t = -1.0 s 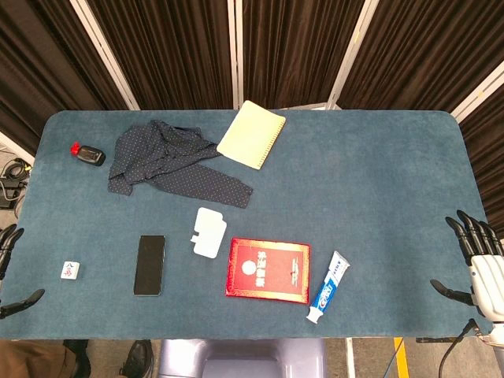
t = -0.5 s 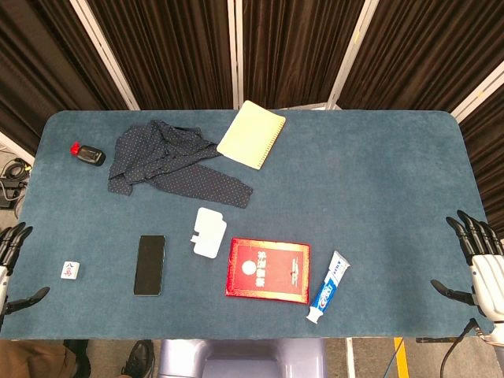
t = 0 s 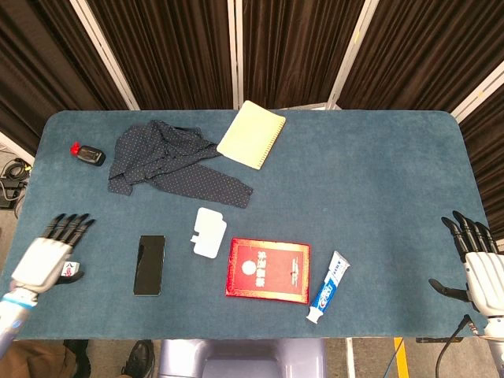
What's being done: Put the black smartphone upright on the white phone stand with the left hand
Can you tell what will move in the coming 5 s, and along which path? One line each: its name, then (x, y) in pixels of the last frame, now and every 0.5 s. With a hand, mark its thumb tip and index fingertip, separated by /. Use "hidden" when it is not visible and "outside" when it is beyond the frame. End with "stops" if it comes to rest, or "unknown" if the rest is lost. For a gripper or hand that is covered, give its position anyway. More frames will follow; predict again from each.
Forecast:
black smartphone: (150, 265) (150, 265) (152, 265) (158, 263) (160, 262) (160, 262) (160, 262) (160, 262) (157, 263) (161, 251) (180, 217)
left robot hand: (83, 273)/(94, 220) (117, 277)/(137, 232) (133, 282)/(153, 239) (147, 283)/(171, 241) (144, 281)/(172, 240) (136, 279)/(177, 250) (144, 281)/(187, 256) (148, 280)/(184, 258) (149, 278)/(178, 259) (152, 264)/(181, 250) (166, 222)/(198, 203)
right robot hand: (429, 280)/(442, 218) (430, 280)/(442, 218) (434, 279)/(448, 217) (436, 279)/(452, 216) (437, 280)/(452, 217) (435, 279)/(449, 217) (436, 278)/(450, 217) (437, 277)/(451, 216) (436, 278)/(451, 217) (438, 278)/(453, 216) (440, 277)/(457, 216)

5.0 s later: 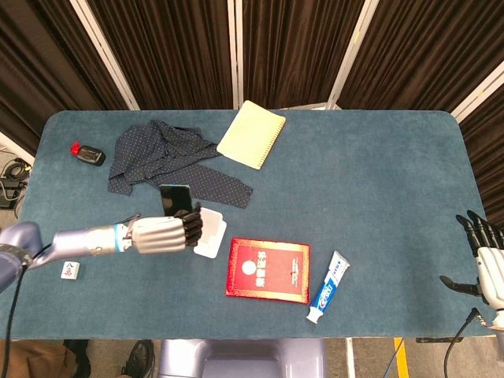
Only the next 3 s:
black smartphone: (180, 217) (202, 214) (207, 215) stops
left robot hand: (166, 222)/(198, 203) (187, 217)/(228, 206) (192, 216)/(235, 207) (193, 216)/(239, 211) (192, 216)/(243, 216) (192, 216)/(244, 219) (185, 206)/(239, 195)
right robot hand: (440, 277)/(457, 216) (444, 276)/(461, 216) (447, 276)/(465, 217) stops

